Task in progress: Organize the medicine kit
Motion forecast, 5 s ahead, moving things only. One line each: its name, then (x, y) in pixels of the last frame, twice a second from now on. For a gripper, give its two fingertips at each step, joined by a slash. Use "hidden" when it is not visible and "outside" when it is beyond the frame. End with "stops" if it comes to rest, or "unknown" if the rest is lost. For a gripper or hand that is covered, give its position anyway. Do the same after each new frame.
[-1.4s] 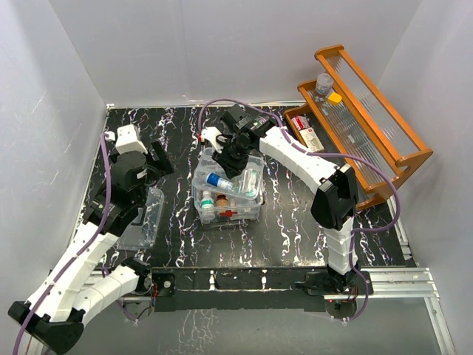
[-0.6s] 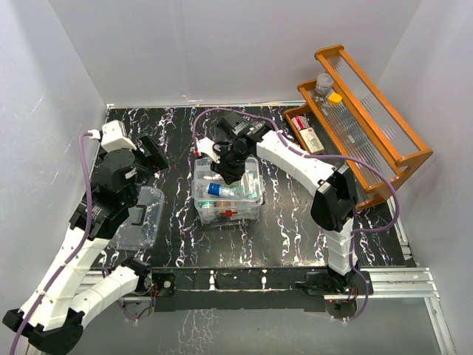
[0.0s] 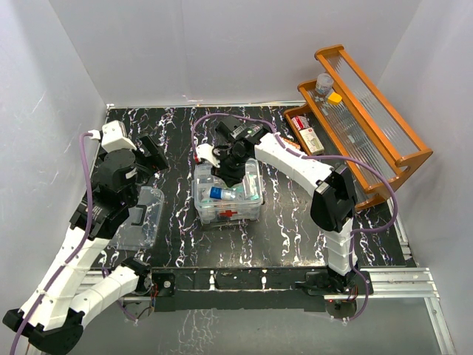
robot's left gripper: (136, 156)/(160, 147) (135, 157)/(160, 148) (135, 158)/(161, 149) (135, 159)/(160, 150) (135, 159)/(160, 150) (135, 160)/(160, 151) (136, 160)/(161, 151) (145, 186)/(169, 175) (139, 210)/(161, 194) (139, 214)/(160, 199) (156, 209)/(170, 193)
robot's right gripper: (228, 186)/(228, 181) (227, 186)/(227, 181) (227, 187)/(227, 182) (229, 188)/(229, 183) (229, 191)/(229, 186) (229, 191)/(229, 185) (227, 188)/(228, 177) (230, 175)/(235, 159) (231, 174)/(242, 160) (232, 180)/(242, 166) (232, 182)/(242, 168)

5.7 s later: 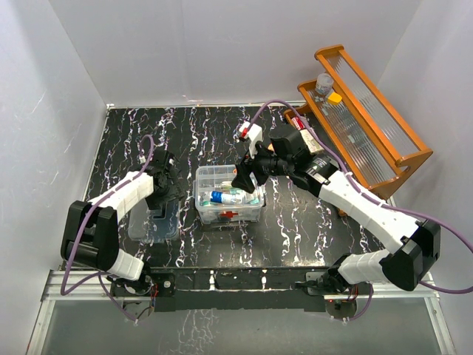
robot's left gripper: (158, 207)/(177, 199) (160, 207)/(177, 202) (157, 206)/(175, 202) (157, 205)/(172, 202) (159, 198)/(173, 194) (156, 196)/(173, 191) (151, 207)/(170, 202) (153, 206)/(171, 203) (154, 206)/(169, 203) (157, 201)/(171, 197) (159, 200)/(173, 195)
robot's right gripper: (231, 183)/(242, 168) (231, 184)/(242, 169) (230, 183)/(241, 170) (223, 176)/(235, 169) (218, 176)/(231, 174) (214, 177)/(226, 177) (213, 175)/(227, 175) (214, 174)/(228, 173) (214, 174)/(228, 173) (215, 176)/(227, 177) (193, 201)/(207, 198)

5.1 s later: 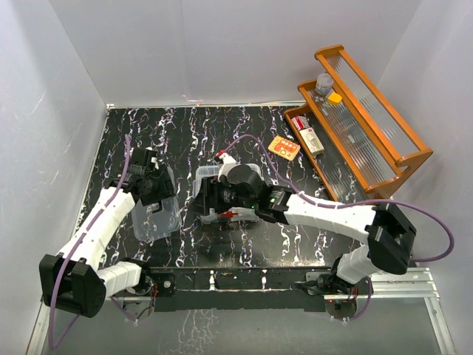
clear lid with black handle: (154, 204) (155, 194) (158, 194) (158, 190) (188, 194) (209, 192) (221, 183) (226, 181) (229, 181) stops
robot's left gripper: (158, 200)/(172, 194) (158, 189)/(173, 184) (161, 191)/(176, 185) (161, 188)/(175, 181) (152, 167)/(178, 156) (157, 168)/(182, 158) (166, 181)/(190, 174) (179, 180)/(199, 174) (186, 185)/(202, 179) (190, 187)/(202, 181) (191, 188)/(202, 183)
robot's right gripper: (189, 207)/(202, 203) (169, 215)/(184, 210) (169, 210)/(184, 207) (171, 208)/(177, 207) (188, 183)/(192, 183) (214, 172)/(216, 174) (234, 161)/(234, 164) (241, 159)/(242, 162) (247, 158)/(248, 162) (248, 156)/(250, 162) (252, 139)/(257, 148)

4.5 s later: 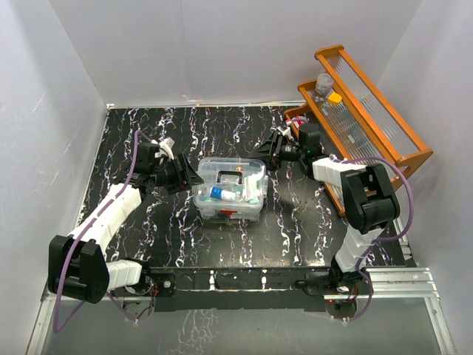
clear inner tray with medical supplies: (229, 188) (229, 188) (229, 188) (229, 188) (225, 187) (220, 185) (214, 183) stops
clear medicine box with red cross: (229, 196) (229, 196) (229, 196) (229, 196) (225, 194) (220, 192) (214, 191) stops
clear lid with black handle: (230, 183) (230, 184) (230, 184) (230, 184) (225, 183) (219, 182) (213, 180) stops
robot's left gripper: (191, 187)/(202, 181) (190, 188)/(202, 183) (187, 182)/(202, 176) (187, 184)/(201, 180) (189, 185)/(200, 181) (181, 180)/(193, 176) (170, 179)/(186, 174) (166, 164)/(188, 161) (209, 161)/(229, 163) (203, 168)/(225, 172) (201, 170)/(223, 176)
robot's right gripper: (248, 156)/(250, 162) (253, 138)/(258, 148) (272, 138)/(283, 145) (258, 180)/(272, 184) (255, 184)/(261, 188) (248, 180)/(254, 183) (240, 176)/(246, 179) (256, 161)/(267, 167) (259, 182)/(267, 190) (249, 186)/(253, 193) (244, 186)/(246, 191)

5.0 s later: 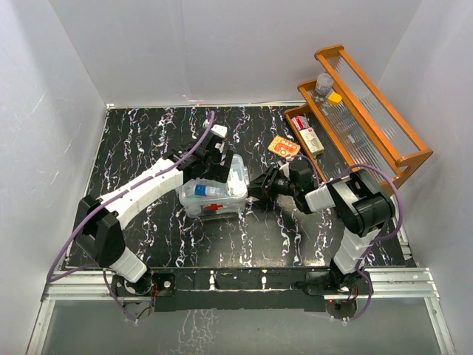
robot's left gripper: (201, 170)/(223, 176) (200, 170)/(222, 175) (201, 170)/(222, 175) (202, 171)/(222, 175) (204, 171)/(224, 175) (205, 171)/(225, 175) (205, 171)/(225, 174) (205, 171)/(225, 174) (202, 170)/(225, 173) (162, 158)/(189, 152) (150, 185)/(171, 171)
robot's right gripper: (244, 186)/(247, 191) (249, 186)/(250, 189) (250, 181)/(252, 184) (247, 178)/(249, 182) (243, 178)/(247, 181) (240, 177)/(246, 179) (240, 176)/(246, 177) (241, 175)/(243, 175) (239, 174)/(245, 175) (235, 164)/(246, 165) (204, 165)/(221, 161)

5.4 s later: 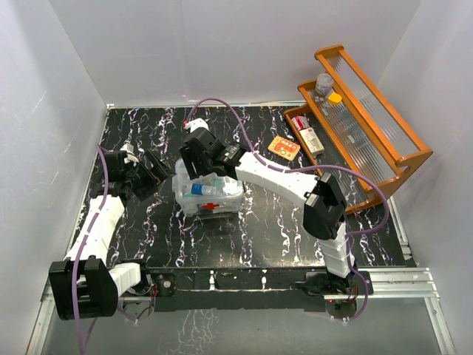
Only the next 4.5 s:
robot's left gripper: (157, 189)/(174, 172) (166, 192)/(179, 175) (177, 196)/(184, 179) (177, 195)/(183, 180) (173, 189)/(179, 180) (174, 190)/(179, 183) (174, 191)/(178, 186) (175, 191)/(177, 189) (175, 190)/(177, 188) (176, 190)/(180, 185)

